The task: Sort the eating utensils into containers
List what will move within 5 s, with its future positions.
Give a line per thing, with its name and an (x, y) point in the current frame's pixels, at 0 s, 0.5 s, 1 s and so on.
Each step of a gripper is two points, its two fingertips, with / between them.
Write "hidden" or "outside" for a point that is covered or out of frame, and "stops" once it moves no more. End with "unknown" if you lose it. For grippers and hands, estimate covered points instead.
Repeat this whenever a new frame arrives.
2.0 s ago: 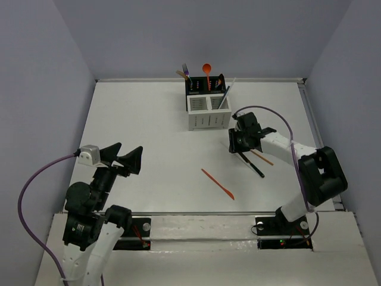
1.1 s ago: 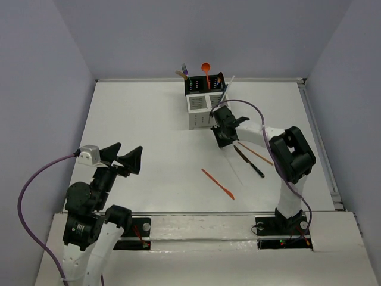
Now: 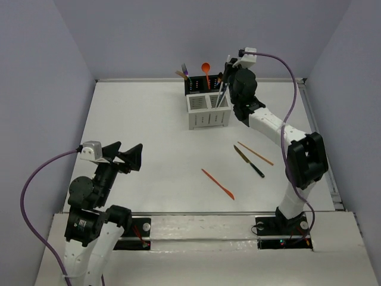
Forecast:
white chopstick: (223, 81) (223, 86) (224, 90) (224, 94) stops
orange plastic knife: (218, 184) (218, 184) (218, 184) (218, 184) (218, 184) (218, 184) (218, 184) (217, 179) (216, 180) (216, 178) (214, 170)
right gripper: (224, 66)/(227, 66) (228, 74)/(231, 70) (231, 83)/(235, 75) (230, 103)/(232, 94) (215, 142)/(221, 149) (202, 174)/(211, 195) (207, 198)/(220, 195) (212, 181)/(221, 181) (211, 178)/(219, 177) (213, 183)/(218, 182) (212, 176)/(217, 175)

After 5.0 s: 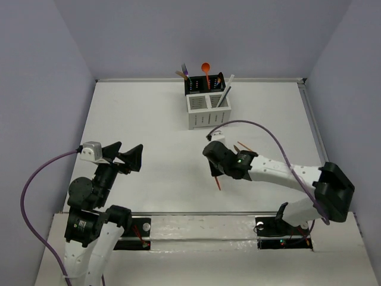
orange plastic knife: (214, 170) (203, 111) (197, 74) (196, 85) (193, 102) stops
gold knife with black handle: (249, 161) (249, 161) (249, 161) (249, 161) (249, 161) (249, 161) (249, 161) (248, 164) (235, 162) (228, 160) (206, 99)
right gripper: (213, 176)/(217, 175) (202, 115)/(206, 114) (195, 77)/(199, 77) (197, 84)/(200, 86) (207, 99)/(213, 106) (236, 143)/(243, 145) (243, 158)/(251, 159) (243, 164)/(251, 165) (233, 169)/(237, 169) (227, 165)/(231, 165) (205, 105)/(208, 106)

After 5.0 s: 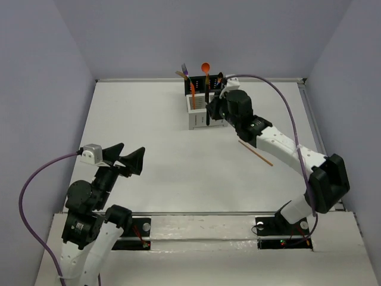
gold knife with black handle: (207, 100) (193, 77) (195, 82) (194, 102) stops
orange chopstick: (255, 153) (255, 153) (255, 153) (255, 153) (255, 153) (255, 153) (255, 153) (255, 154) (253, 158) (247, 158) (244, 158)
right gripper: (206, 107)/(209, 108) (192, 80)/(196, 80) (193, 86)/(197, 87) (197, 91)/(203, 95) (246, 134)/(252, 136) (249, 150)/(259, 153) (248, 151)/(259, 154) (249, 151)/(257, 153) (246, 153)/(252, 154) (243, 154)/(247, 154) (242, 152)/(246, 153)

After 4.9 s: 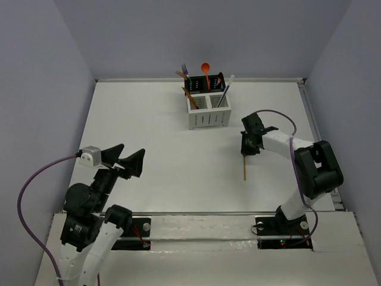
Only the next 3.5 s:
orange chopstick: (244, 159) (242, 152) (230, 105) (220, 79) (219, 81) (213, 92) (211, 100) (211, 100)
left gripper: (124, 144)/(145, 149) (124, 144)/(145, 148) (126, 142)/(147, 147) (126, 142)/(148, 145) (126, 141)/(147, 144) (124, 141)/(146, 143) stops
right gripper: (242, 154)/(246, 155) (241, 145)/(244, 147) (230, 98)/(233, 100) (220, 73)/(223, 75) (220, 73)/(223, 76) (219, 76)/(221, 87) (229, 95)/(234, 112) (247, 138)/(265, 135)

